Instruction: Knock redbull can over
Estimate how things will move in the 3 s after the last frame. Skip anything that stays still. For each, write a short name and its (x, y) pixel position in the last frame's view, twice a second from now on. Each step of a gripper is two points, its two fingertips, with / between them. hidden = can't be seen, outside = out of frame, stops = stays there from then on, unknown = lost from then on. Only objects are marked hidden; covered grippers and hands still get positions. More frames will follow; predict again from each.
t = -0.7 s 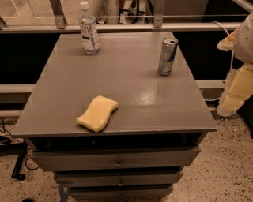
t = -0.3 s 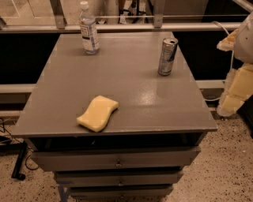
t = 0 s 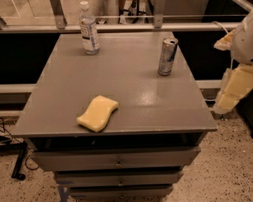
silver and blue Red Bull can: (168, 56) (168, 56) (168, 56) (167, 56) (163, 55) (151, 60) (138, 65)
robot gripper: (216, 46)/(217, 110) (207, 44)/(203, 99) (198, 42)/(189, 89) (186, 43)/(173, 81) (168, 45)/(156, 77) (163, 45)/(155, 79) (159, 45)/(155, 81)

